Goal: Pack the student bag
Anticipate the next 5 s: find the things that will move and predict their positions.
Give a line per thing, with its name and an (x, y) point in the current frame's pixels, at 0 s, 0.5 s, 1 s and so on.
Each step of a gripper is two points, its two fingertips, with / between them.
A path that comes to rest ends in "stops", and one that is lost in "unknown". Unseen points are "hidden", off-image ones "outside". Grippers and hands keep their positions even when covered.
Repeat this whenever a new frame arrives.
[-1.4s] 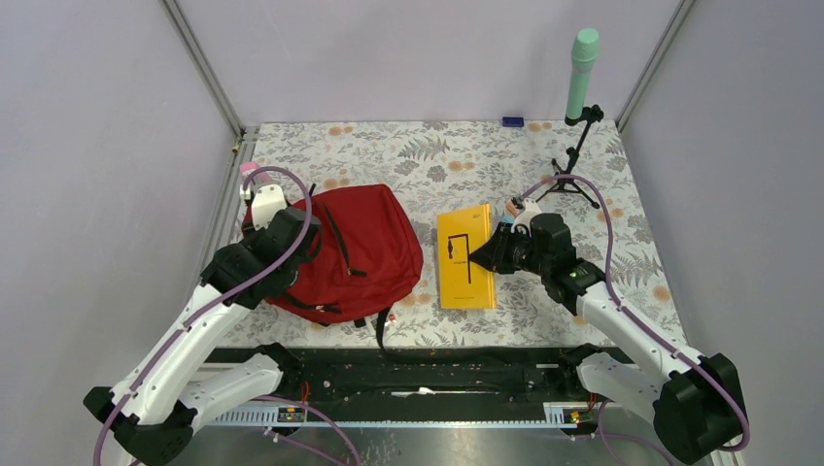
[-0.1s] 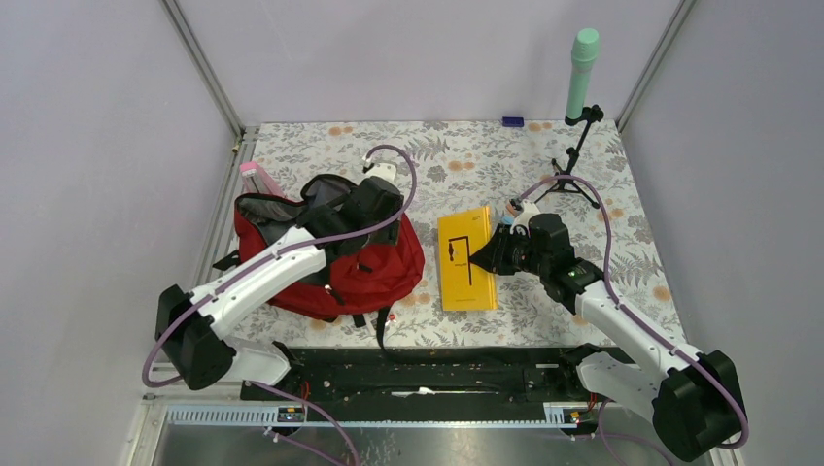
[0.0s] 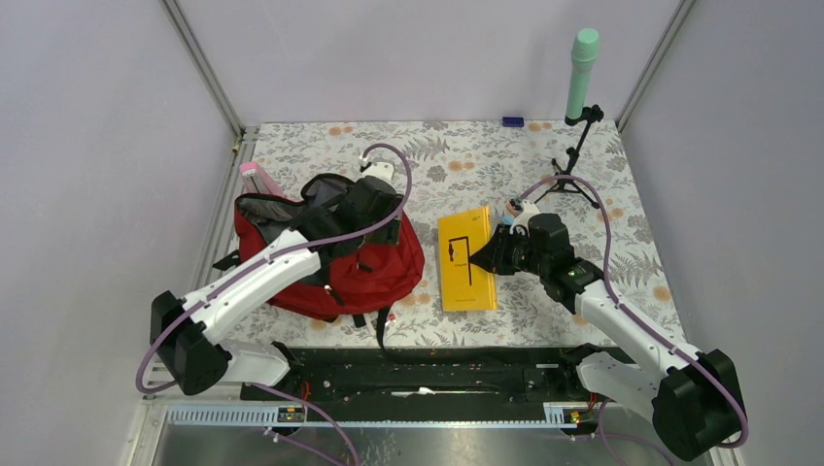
red backpack: (331, 252) (332, 252) (334, 251) (335, 251) (342, 245) (350, 239) (357, 235) (363, 233) (370, 232) stops
yellow book: (466, 259) (470, 258) (473, 258) (477, 258) (441, 218) (403, 175) (384, 153) hidden hidden hidden hidden
robot's left gripper: (369, 224)/(394, 228) (342, 213)/(384, 217) (241, 213)/(284, 200) (237, 227)/(268, 219) (270, 194)/(270, 194) (305, 158)/(305, 158) (318, 161)/(318, 161) (318, 161)/(318, 161) (323, 164)/(323, 164) stops
robot's right gripper: (472, 258)/(475, 258) (471, 259)/(474, 259) (473, 259)/(476, 259) (482, 258)/(486, 258) (483, 233)/(487, 233) (441, 179)/(444, 178) (357, 168)/(361, 166) (356, 210)/(360, 208) (391, 196)/(394, 193) (382, 216)/(385, 213) (390, 209)/(393, 206)

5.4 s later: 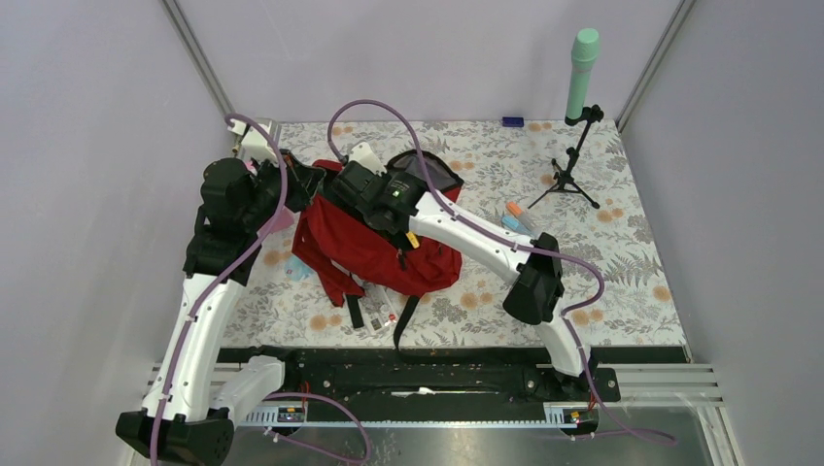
red backpack: (377, 232) (376, 233) (376, 233) (377, 230) (380, 223) (383, 216) (385, 214) (384, 222) (382, 228) (378, 230) (375, 232)
yellow book: (391, 220) (380, 216) (371, 212) (371, 212) (373, 211) (375, 210) (376, 210) hidden hidden hidden hidden
robot's left gripper: (323, 169)/(323, 169) (324, 170)/(324, 170) (321, 171)/(321, 171) (320, 172)/(320, 172) (322, 175)/(322, 175) (307, 174)/(307, 174) (291, 171)/(291, 171) (317, 173)/(317, 173) (313, 218)/(328, 213) (311, 232)/(342, 228) (352, 266)/(380, 264)
robot's right gripper: (394, 203)/(398, 200) (374, 207)/(398, 193) (399, 200)/(438, 182) (427, 182)/(461, 177) (403, 181)/(428, 181) (411, 137)/(411, 137) (435, 108)/(435, 108) (430, 123)/(430, 123) (372, 161)/(390, 154) (415, 189)/(449, 174) (438, 271)/(467, 264)

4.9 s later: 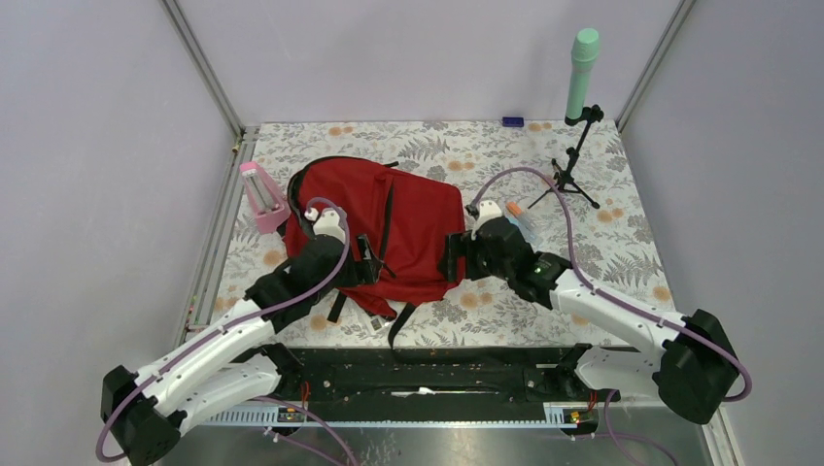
robot's left gripper: (351, 264)/(379, 263) (366, 278)/(376, 278) (372, 296)/(378, 295) (365, 279)/(373, 277) (362, 289)/(370, 287) (360, 287)/(371, 284) (349, 276)/(349, 276) (346, 279)/(350, 277) (358, 285)/(366, 281) (364, 282)/(370, 278) (354, 272)/(354, 272)
robot's right gripper: (439, 266)/(468, 258) (443, 284)/(462, 283) (446, 285)/(460, 284) (446, 286)/(461, 284) stops

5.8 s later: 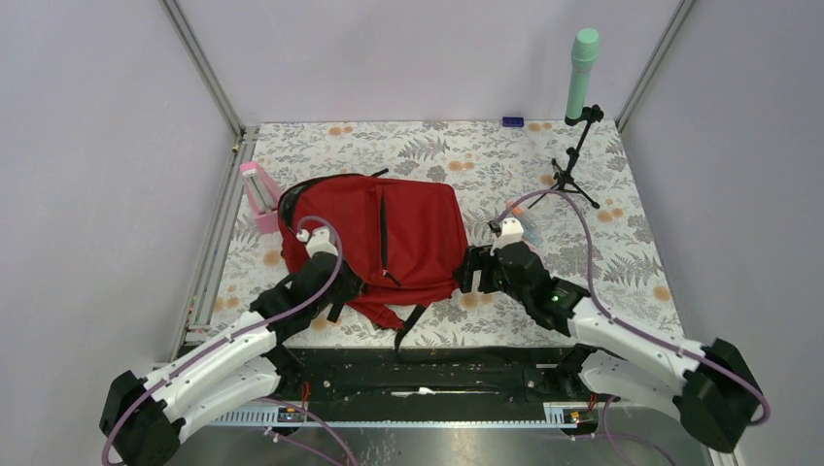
red backpack: (373, 241) (380, 247) (387, 253) (395, 256) (402, 259) stops
robot's left gripper: (359, 280)/(361, 280) (386, 302)/(387, 302) (426, 305)/(429, 305) (403, 267)/(436, 278) (402, 271)/(433, 283) (408, 271)/(440, 283) (427, 274)/(433, 277) (422, 248)/(422, 248) stops
robot's right gripper: (454, 272)/(482, 266) (450, 282)/(478, 282) (470, 279)/(470, 279) (465, 246)/(480, 245) (479, 266)/(499, 265) (481, 274)/(501, 273) (480, 276)/(500, 274) (458, 287)/(476, 274) (427, 288)/(440, 274) (420, 289)/(433, 277) (423, 288)/(428, 284)

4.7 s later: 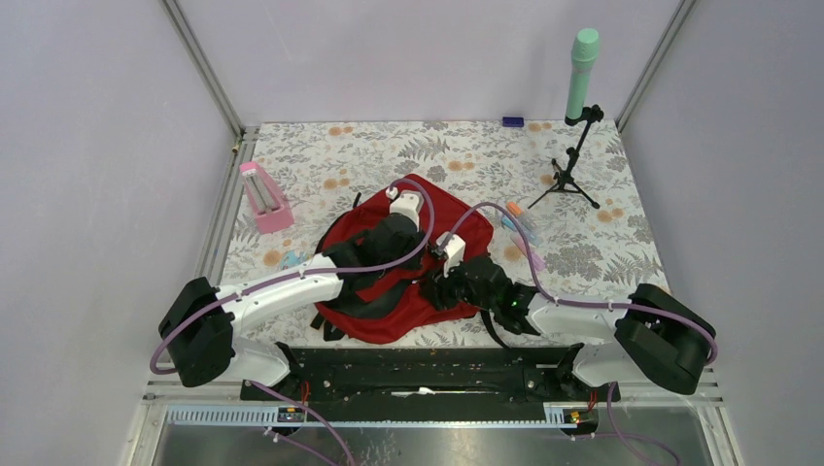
robot's left gripper: (422, 250)/(423, 250) (421, 250)/(421, 250) (423, 249)/(423, 249) (420, 260)/(420, 260) (396, 234)/(423, 241) (395, 275)/(417, 295) (406, 281)/(424, 308) (415, 284)/(430, 313) (434, 298)/(440, 312) (438, 307)/(438, 308) (437, 309)/(437, 310)
robot's right gripper: (419, 291)/(429, 281) (429, 282)/(429, 282) (407, 302)/(407, 302) (392, 309)/(392, 309) (402, 312)/(402, 312) (418, 303)/(418, 303) (427, 315)/(427, 315) (431, 320)/(431, 320) (435, 324)/(435, 324) (435, 309)/(447, 300) (439, 305)/(452, 296)

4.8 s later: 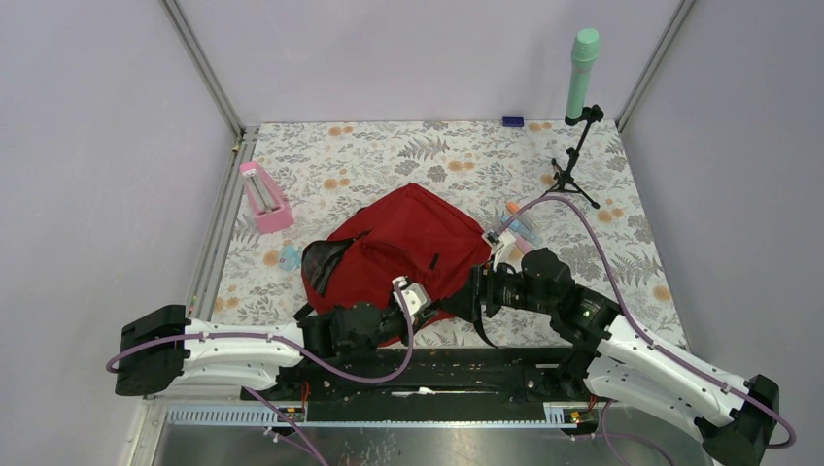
robot's left gripper: (437, 309)/(437, 310) (437, 309)/(438, 310) (437, 310)/(438, 311) (433, 295)/(449, 316) (445, 297)/(449, 301) (444, 299)/(444, 299) (435, 299)/(435, 299) (435, 299)/(435, 299) (419, 285)/(419, 285) (396, 283)/(396, 283) (391, 283)/(391, 283)
robot's right gripper: (440, 305)/(455, 295) (433, 301)/(441, 295) (434, 298)/(435, 297) (436, 297)/(436, 297) (435, 296)/(435, 296) (441, 281)/(459, 276) (466, 287)/(486, 295) (459, 284)/(461, 285) (467, 253)/(467, 253) (458, 229)/(458, 229) (467, 212)/(479, 216)

